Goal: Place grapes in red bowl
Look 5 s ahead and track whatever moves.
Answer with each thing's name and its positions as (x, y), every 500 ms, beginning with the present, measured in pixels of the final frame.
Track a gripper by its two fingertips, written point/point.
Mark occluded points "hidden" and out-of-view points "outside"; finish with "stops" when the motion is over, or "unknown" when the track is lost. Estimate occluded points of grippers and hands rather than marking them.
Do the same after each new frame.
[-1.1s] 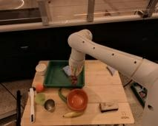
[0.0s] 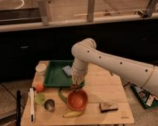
bunch of dark grapes: (76, 88) (76, 91) (76, 92) (77, 93) (78, 94) (77, 95) (77, 99) stops
robot gripper: (75, 86)/(77, 86) (75, 88)/(78, 88) (75, 90)/(78, 90) (76, 90)/(79, 90) (77, 91)/(80, 91) (75, 90)/(82, 90) (69, 88)/(89, 89) (68, 88)/(90, 89) stops

